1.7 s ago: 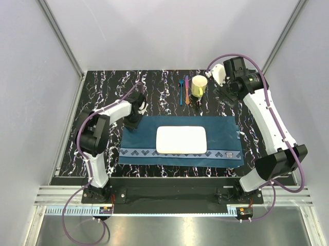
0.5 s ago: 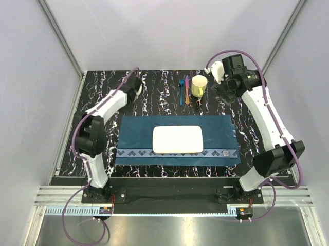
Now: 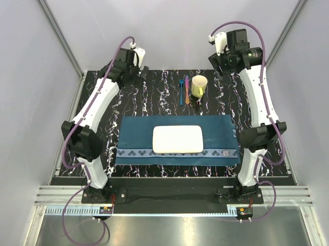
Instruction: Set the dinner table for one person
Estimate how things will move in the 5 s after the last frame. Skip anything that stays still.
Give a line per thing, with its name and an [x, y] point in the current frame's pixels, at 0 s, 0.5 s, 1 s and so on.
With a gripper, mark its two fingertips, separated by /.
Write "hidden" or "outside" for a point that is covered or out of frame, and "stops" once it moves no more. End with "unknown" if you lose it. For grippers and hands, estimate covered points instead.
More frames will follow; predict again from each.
yellow mug: [199, 86] [199, 86] [199, 86] [199, 86] [199, 86] [199, 87] [200, 88] [200, 88] [214, 89] [228, 90] [234, 91]
robot's left gripper: [122, 75]/[139, 83] [130, 69]/[146, 78] [133, 74]/[148, 84] [133, 74]/[147, 85] [134, 74]/[148, 85] [134, 73]/[149, 85] [135, 73]/[149, 84] [136, 73]/[151, 84] [136, 75]/[150, 87] stops
robot's right gripper: [219, 74]/[230, 67] [209, 78]/[216, 73] [214, 75]/[221, 71] [208, 76]/[215, 73] [205, 79]/[211, 76] [204, 84]/[209, 82] [205, 83]/[205, 83] [207, 83]/[207, 83] [223, 85]/[223, 85] [238, 87]/[238, 87] [251, 89]/[251, 89]

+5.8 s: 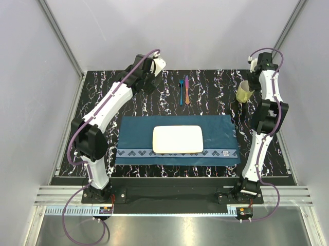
robot's left gripper: [135, 75]/[149, 87] [136, 75]/[150, 87] [137, 76]/[151, 87] [156, 88]/[169, 95] [171, 87]/[183, 87] [175, 95]/[186, 95] [169, 95]/[181, 96] [164, 95]/[177, 98] [178, 92]/[190, 94] [188, 93]/[197, 93] [186, 95]/[195, 95]
robot's right gripper: [252, 91]/[256, 90] [253, 88]/[258, 87] [255, 79]/[261, 78] [243, 79]/[249, 77] [242, 84]/[247, 82] [241, 82]/[247, 80] [241, 82]/[246, 80] [240, 80]/[246, 78] [240, 79]/[246, 77] stops

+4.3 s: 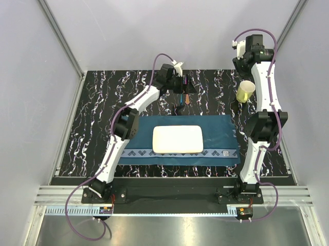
blue fork: [181, 91] [181, 91] [180, 91] [180, 91] [178, 91] [172, 89] stops
robot's left gripper: [186, 91]/[196, 92] [187, 94]/[196, 93] [184, 97]/[193, 97] [183, 101]/[192, 100] [179, 100]/[188, 100] [168, 97]/[178, 96] [171, 94]/[181, 95] [161, 82]/[171, 91] [158, 88]/[167, 98] [159, 93]/[170, 100] [159, 96]/[169, 102]
robot's right gripper: [241, 79]/[246, 77] [241, 77]/[247, 75] [239, 77]/[244, 75] [237, 77]/[243, 74] [237, 77]/[243, 74] [238, 76]/[243, 73] [238, 74]/[244, 72] [238, 73]/[244, 70] stops

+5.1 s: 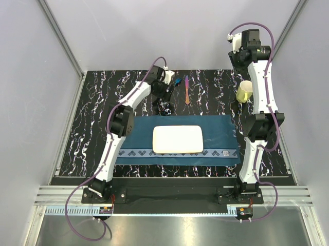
blue fork: [172, 89] [172, 89] [171, 89] [172, 89] [174, 90] [172, 91] [164, 94] [153, 99] [150, 110] [151, 113] [151, 114]
robot's left gripper: [159, 95]/[169, 100] [160, 95]/[168, 99] [161, 96]/[168, 101] [164, 98]/[166, 100] [164, 98]/[165, 99] [163, 98]/[164, 99] [153, 103]/[154, 104] [144, 106]/[145, 106] [142, 120]/[143, 120] [141, 123]/[148, 126] [144, 113]/[152, 116]

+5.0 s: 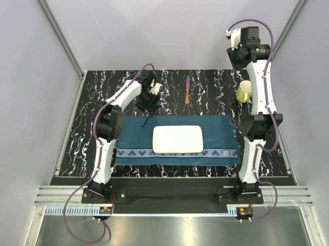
blue fork: [151, 114] [151, 113] [151, 112] [149, 113] [144, 116] [136, 132] [139, 137] [139, 140] [139, 139] [137, 138] [136, 136]
robot's left gripper: [144, 112]/[152, 116] [149, 109]/[156, 112] [153, 110]/[153, 110] [150, 111]/[150, 111] [145, 111]/[145, 111] [138, 127]/[138, 127] [140, 131]/[140, 131] [141, 133]/[141, 133] [140, 133]/[143, 133] [139, 133]/[144, 133] [129, 119]/[136, 120]
robot's right gripper: [235, 67]/[241, 65] [235, 67]/[241, 65] [235, 67]/[241, 65] [235, 67]/[241, 65] [234, 68]/[240, 66] [231, 74]/[237, 71] [231, 73]/[237, 70] [229, 72]/[235, 69] [229, 72]/[235, 69] [229, 75]/[234, 72] [224, 93]/[229, 90]

